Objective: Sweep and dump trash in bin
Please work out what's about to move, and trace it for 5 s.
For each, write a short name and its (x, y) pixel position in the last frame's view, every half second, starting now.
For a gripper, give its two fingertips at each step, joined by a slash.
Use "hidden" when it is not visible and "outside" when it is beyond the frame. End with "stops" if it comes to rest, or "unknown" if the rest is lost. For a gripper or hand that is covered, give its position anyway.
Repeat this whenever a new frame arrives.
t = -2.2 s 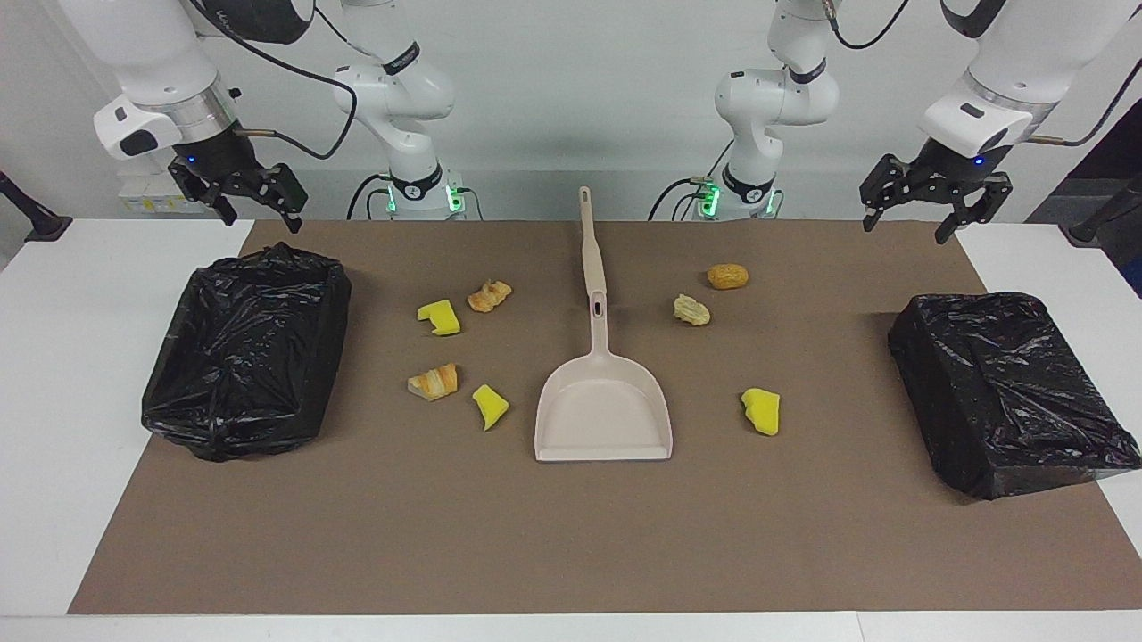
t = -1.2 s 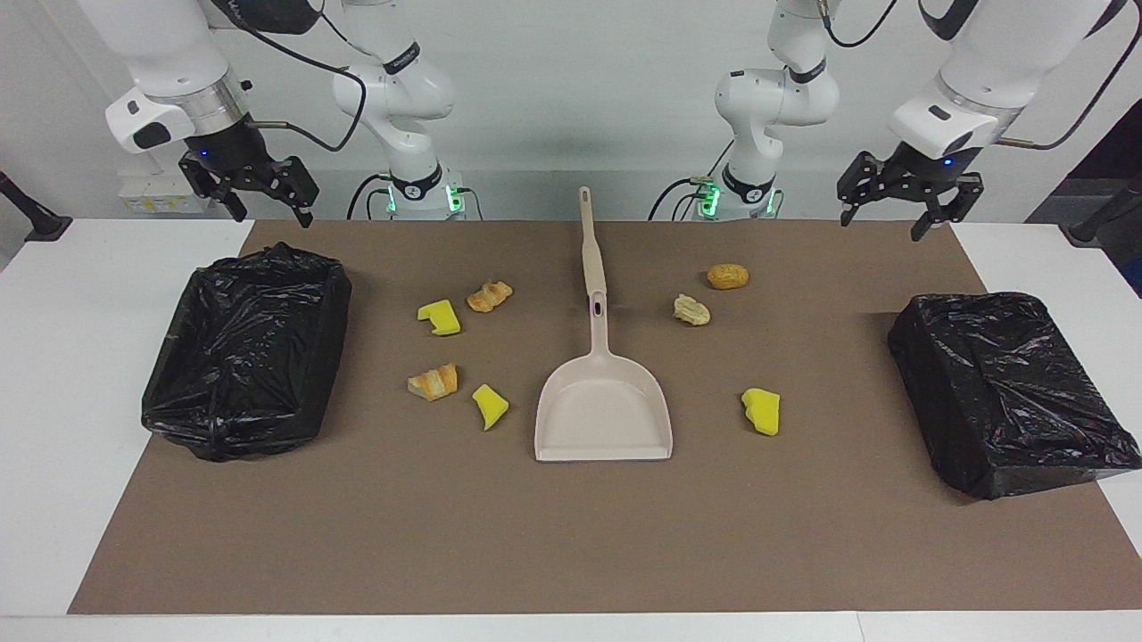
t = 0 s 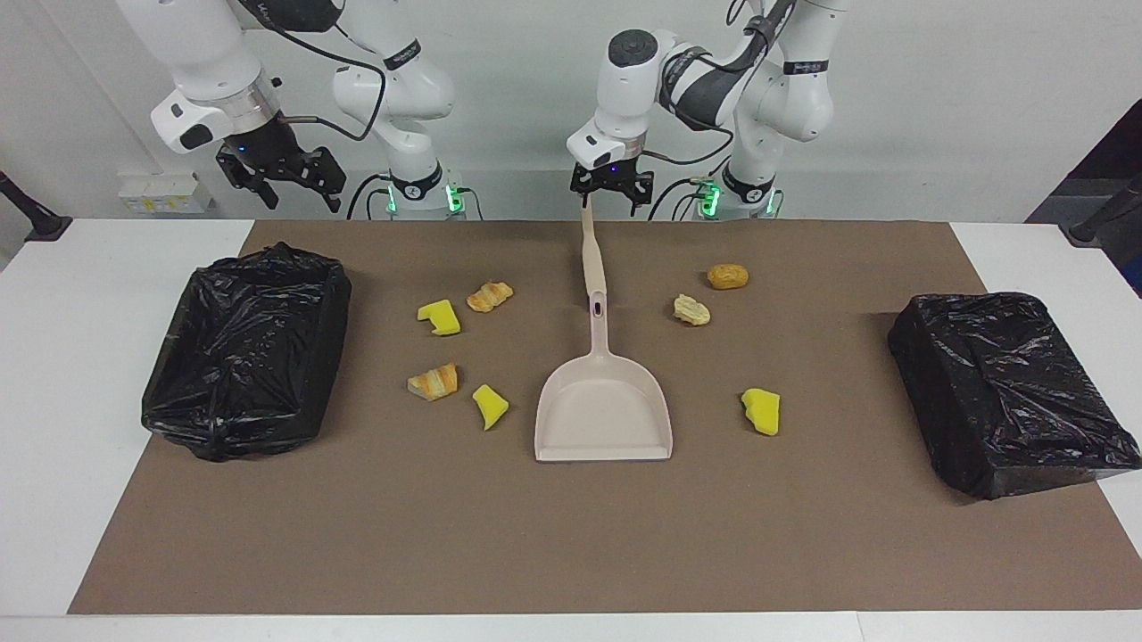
beige dustpan: (603, 398) (603, 398) (603, 398) (603, 398) (603, 398) (603, 398) (603, 398) (589, 401) (580, 403) (573, 405) (570, 382)
beige hand brush: (591, 246) (591, 246) (591, 246) (598, 247) (634, 253) (678, 276) (721, 316) (734, 272) (740, 262) (745, 264) (782, 282)
pale bread piece: (691, 310) (691, 310) (691, 310) (691, 310) (691, 310) (698, 313) (738, 335) (738, 337) (737, 337) (737, 337) (736, 350)
brown oval bun: (726, 276) (726, 276) (726, 276) (726, 276) (726, 276) (726, 276) (726, 276) (729, 276) (737, 281) (745, 287) (771, 320)
robot's left gripper: (585, 206)/(629, 214) (566, 217)/(607, 222) (569, 224)/(592, 227) (587, 225)/(598, 225) (639, 211)/(651, 212) (686, 237)/(697, 240) (732, 280)/(745, 284) (759, 230)/(771, 237) (763, 207)/(771, 217) (769, 237)/(777, 246) (801, 279)/(810, 288)
robot's right gripper: (277, 205)/(335, 209) (280, 204)/(337, 207) (286, 207)/(343, 209) (342, 260)/(399, 259) (423, 308)/(477, 308) (526, 316)/(576, 320) (571, 312)/(616, 317) (582, 322)/(599, 323) (549, 325)/(566, 323) (520, 328)/(535, 320) (490, 332)/(502, 320)

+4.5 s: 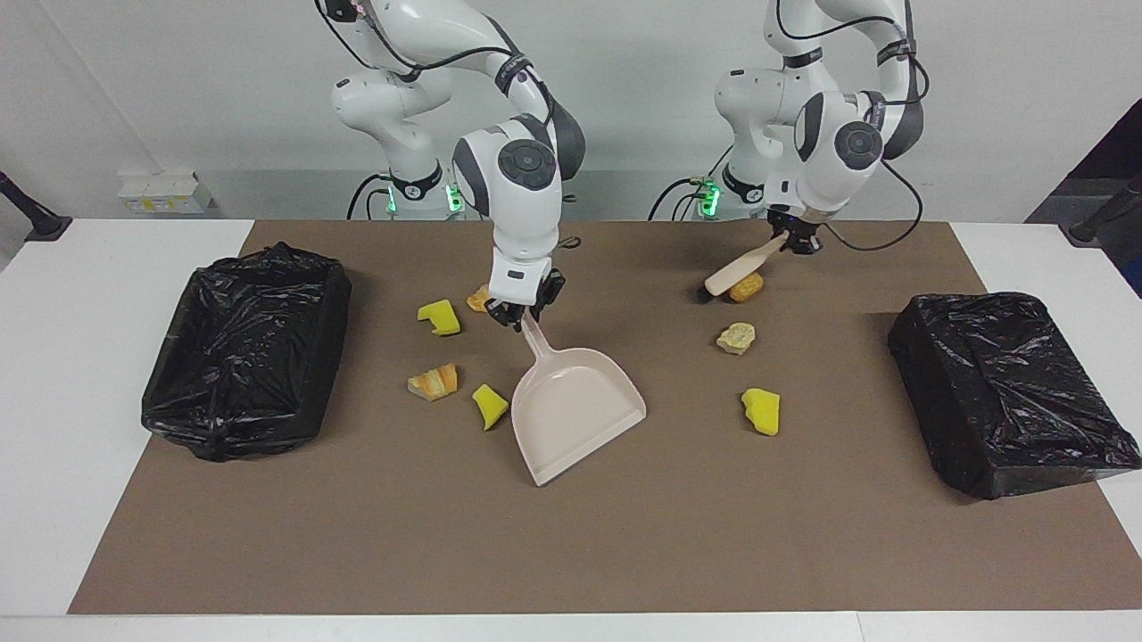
beige dustpan: (573, 405) (570, 379) (570, 356) (575, 344) (575, 344) (575, 344) (575, 344) (581, 347) (588, 353) (598, 355) (603, 355)
beige hand brush: (746, 264) (786, 284) (843, 298) (874, 315) (792, 338) (698, 322) (618, 300) (637, 292) (754, 336) (807, 387) (747, 380)
pale bread piece: (737, 337) (736, 351) (737, 359) (739, 357) (730, 360) (673, 362) (596, 359) (597, 358) (607, 365) (615, 367) (617, 367)
brown oval bun: (746, 287) (774, 324) (789, 343) (787, 339) (757, 337) (672, 329) (590, 319) (584, 323) (592, 330) (601, 332) (605, 332)
yellow sponge piece: (762, 410) (762, 410) (762, 410) (762, 410) (760, 410) (755, 411) (752, 412) (751, 412) (751, 412) (751, 412) (708, 383)
robot's left gripper: (775, 241)/(783, 250) (803, 282)/(813, 291) (851, 249)/(865, 253) (864, 272)/(878, 271) (768, 297)/(781, 296) (673, 286)/(685, 286) (602, 257)/(614, 258) (616, 241)/(628, 242) (727, 285)/(741, 285) (815, 345)/(829, 346) (742, 339)/(756, 342)
robot's right gripper: (517, 329)/(532, 321) (490, 331)/(501, 319) (494, 328)/(498, 313) (503, 325)/(505, 310) (503, 325)/(505, 311) (502, 325)/(505, 311) (502, 326)/(505, 311) (510, 328)/(512, 313) (516, 339)/(518, 325) (525, 344)/(527, 330) (528, 344)/(530, 331)

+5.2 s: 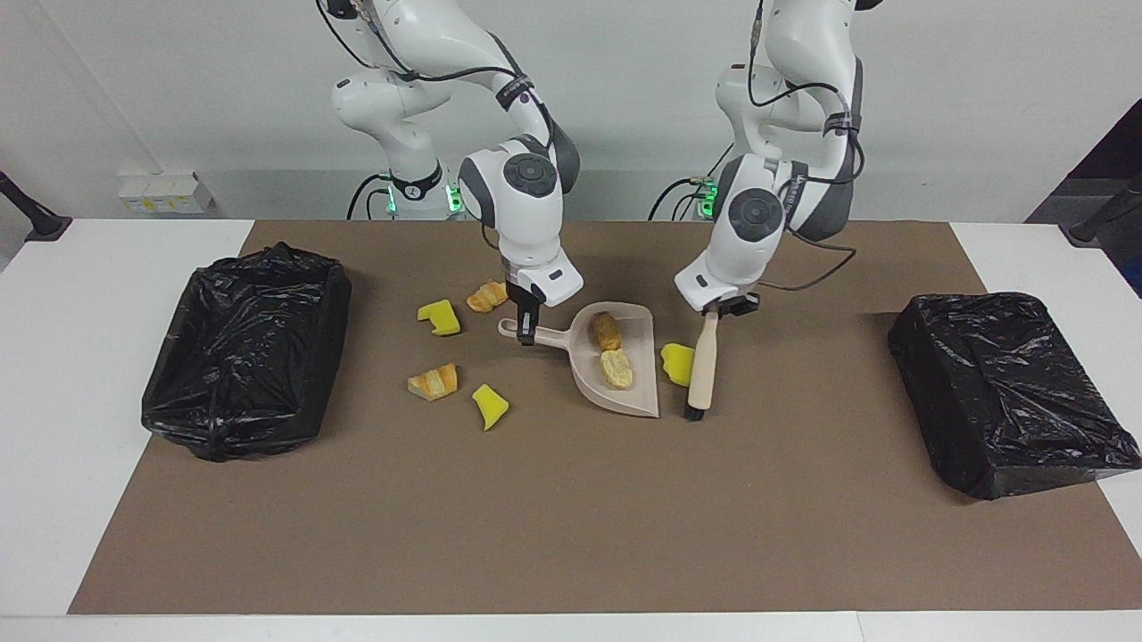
beige dustpan: (603, 355) (603, 355) (603, 355) (588, 366) (530, 355) (400, 334) (268, 316) (181, 320) (161, 308) (201, 297) (298, 346)
beige hand brush: (703, 362) (663, 328) (654, 294) (653, 261) (634, 235) (621, 235) (609, 239) stops
pale bread piece: (616, 367) (616, 367) (617, 367) (603, 377) (547, 365) (416, 346) (286, 330) (235, 345) (278, 364) (278, 364) hidden
brown oval bun: (605, 332) (596, 337) (592, 339) (576, 349) (517, 337) (391, 314) (267, 296) (214, 312) (243, 358) (248, 373) hidden
yellow sponge piece: (678, 364) (638, 341) (624, 327) (608, 336) (554, 321) (434, 303) (314, 290) (250, 308) (253, 321) (248, 325) hidden
robot's left gripper: (706, 315)/(719, 317) (632, 278)/(645, 279) (643, 245)/(656, 246) (641, 217)/(654, 216) (623, 198)/(634, 197) (597, 205)/(608, 204) (595, 212)/(606, 211) (584, 218)/(621, 216) (619, 241)/(664, 241) (735, 242)/(792, 247) (797, 217)/(861, 224)
robot's right gripper: (528, 344)/(530, 331) (528, 345)/(529, 331) (527, 346)/(529, 332) (512, 354)/(513, 340) (445, 351)/(447, 335) (301, 331)/(305, 313) (158, 303)/(165, 286) (58, 284)/(67, 267) (34, 260)/(44, 242) (81, 228)/(97, 213) (223, 259)/(244, 249)

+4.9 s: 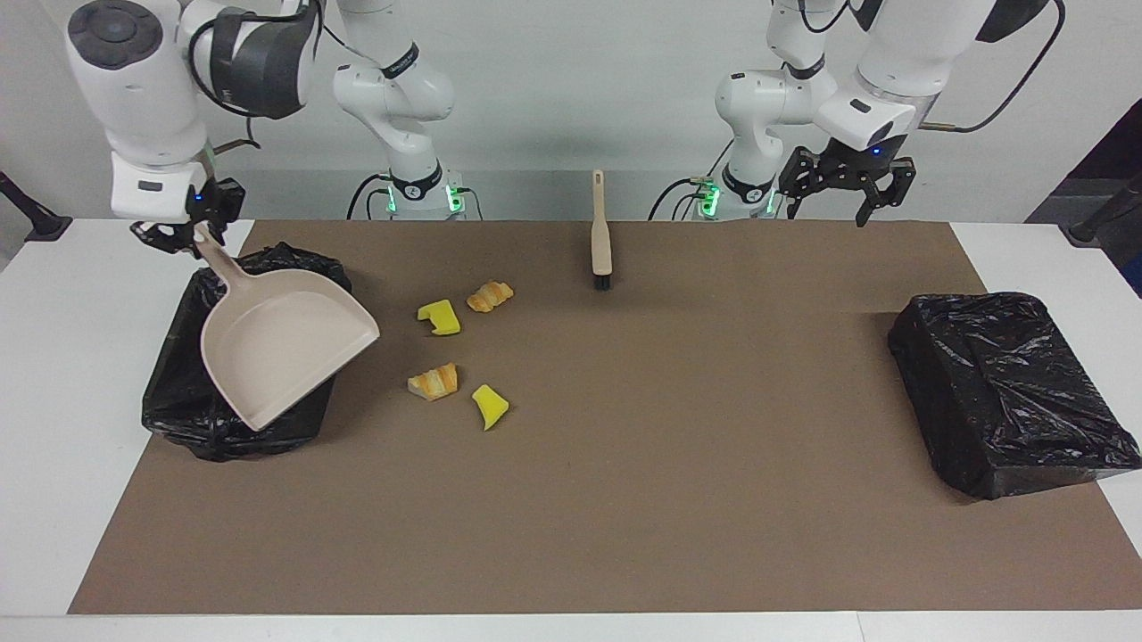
beige dustpan: (280, 339) (388, 381) (505, 405) (596, 424) (612, 426) stops
robot's left gripper: (795, 215)/(859, 221) (797, 223)/(861, 230) (797, 223)/(861, 230) (797, 222)/(861, 230) (798, 223)/(862, 230) (799, 236)/(864, 243) (769, 268)/(833, 279) (708, 314)/(767, 329) (652, 323)/(707, 337) (586, 336)/(634, 346) (589, 349)/(624, 355)
robot's right gripper: (197, 254)/(218, 243) (347, 283)/(369, 278) (499, 320)/(518, 319) (589, 340)/(606, 340) (593, 345)/(618, 344) (585, 293)/(633, 293) (586, 232)/(629, 234) (583, 200)/(623, 201) (585, 205)/(612, 207) (591, 204)/(608, 206) (585, 200)/(596, 201)

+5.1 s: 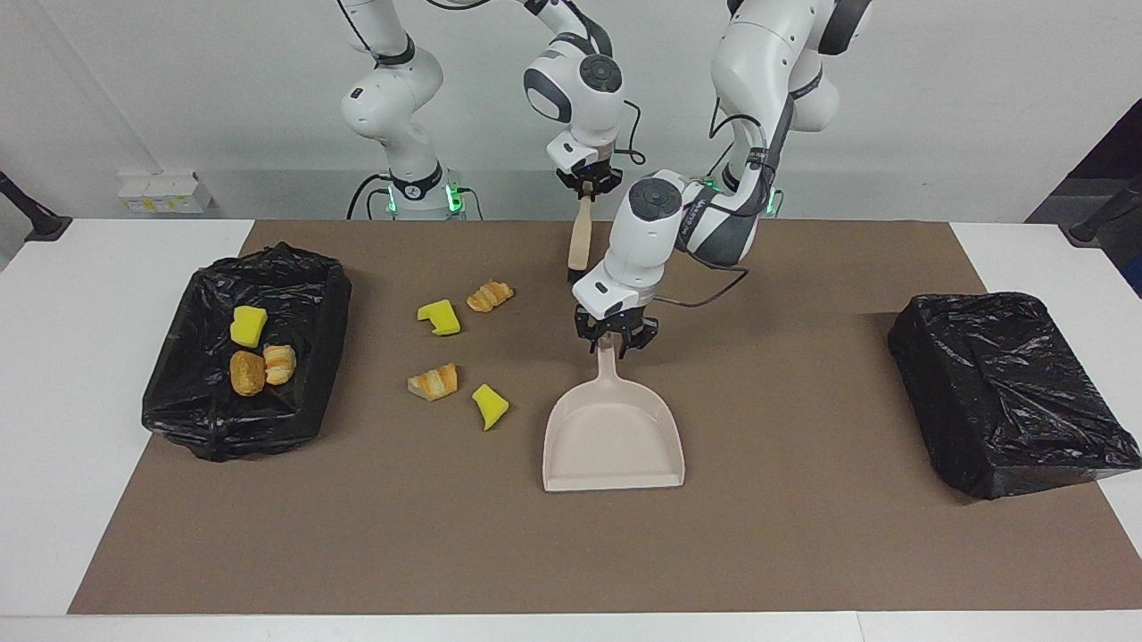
beige dustpan: (612, 426) (617, 425) (623, 408) (631, 381) (639, 363) (641, 360) (641, 356) (636, 350) (625, 333) (621, 324) (619, 321)
beige hand brush: (582, 234) (508, 253) (438, 290) (405, 339) (440, 373) (520, 356) (581, 340) (578, 312) (486, 311) (426, 292) (429, 277)
yellow sponge wedge: (489, 407) (489, 407) (489, 407) (489, 407) (498, 404) (552, 389) (634, 378) (643, 373) (630, 356) (624, 347) (623, 344)
striped croissant piece: (434, 382) (434, 382) (434, 382) (441, 381) (473, 373) (545, 348) (584, 328) (598, 322) (591, 303) (588, 294) (587, 291)
robot's left gripper: (592, 351)/(621, 356) (619, 361)/(636, 364) (664, 334)/(679, 342) (693, 327)/(702, 340) (706, 327)/(712, 341) (709, 327)/(715, 341) (709, 324)/(714, 339) (705, 323)/(710, 337) (695, 314)/(698, 328) (691, 305)/(693, 319) (689, 302)/(691, 316)
robot's right gripper: (581, 197)/(592, 199) (516, 195)/(528, 197) (422, 246)/(435, 245) (381, 301)/(395, 300) (427, 329)/(440, 328) (503, 313)/(516, 310) (572, 296)/(583, 292) (575, 266)/(587, 262) (486, 257)/(498, 254) (399, 251)/(412, 250) (410, 232)/(422, 232)

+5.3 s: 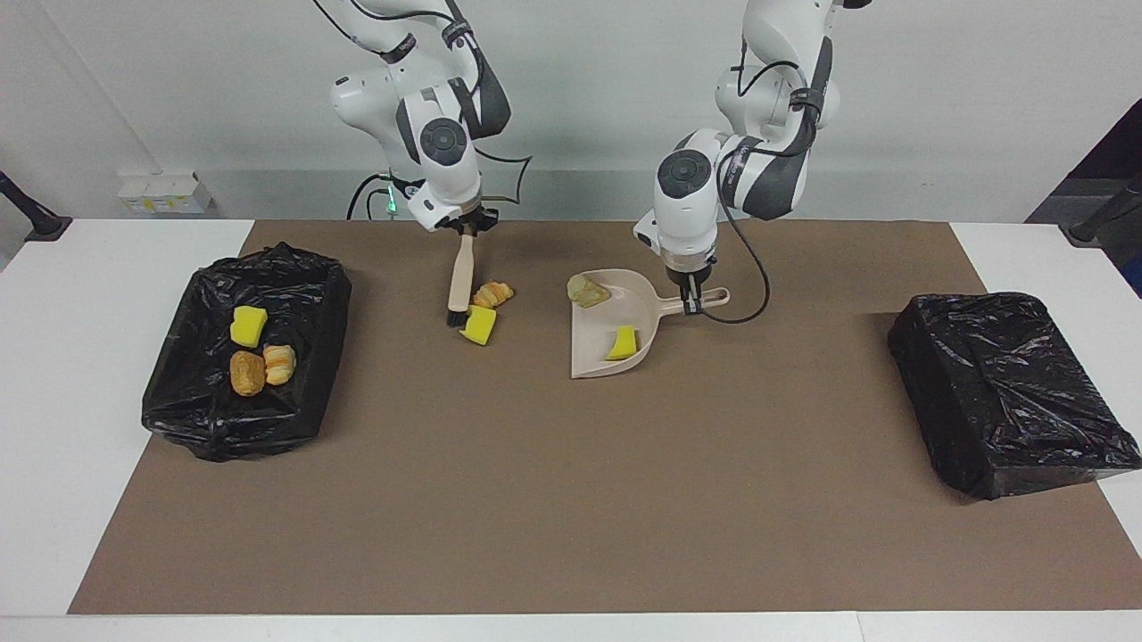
beige dustpan: (619, 321) (617, 319) (618, 319) (622, 326) (626, 337) (626, 337) (626, 337) (638, 338) (679, 336) (767, 326) (899, 328)
beige hand brush: (462, 276) (531, 286) (589, 297) (562, 303) (498, 309) (551, 312) (566, 302) (538, 291) (537, 281) (585, 260) (614, 259)
notched yellow sponge piece: (478, 325) (519, 339) (539, 345) (542, 346) (543, 346) (578, 346) (604, 344) (610, 344) (649, 342) (739, 334) (878, 335)
yellow sponge wedge: (623, 344) (619, 341) (624, 341) (632, 352) (637, 366) (639, 363) (639, 360) (647, 363) (688, 366) (782, 358) (931, 355)
small croissant: (491, 296) (547, 302) (606, 315) (626, 327) (626, 339) (627, 337) (627, 336) (635, 338) (676, 339) (767, 332) (908, 328)
striped croissant piece: (587, 291) (586, 288) (621, 295) (640, 308) (642, 321) (642, 321) (642, 321) (653, 323) (696, 326) (785, 317) (915, 309)
robot's left gripper: (689, 301)/(691, 315) (686, 298)/(688, 312) (685, 295)/(687, 309) (698, 305)/(702, 319) (697, 309)/(702, 322) (696, 309)/(701, 322) (696, 310)/(700, 323) (702, 317)/(705, 331) (748, 325)/(751, 339) (847, 313)/(853, 328) (986, 290)/(1000, 304)
robot's right gripper: (463, 233)/(475, 234) (537, 243)/(548, 245) (609, 254)/(620, 255) (563, 239)/(576, 238) (490, 259)/(503, 259) (556, 266)/(567, 264) (563, 257)/(575, 255) (522, 244)/(534, 243) (522, 239)/(535, 238) (571, 222)/(583, 221) (603, 221)/(614, 220)

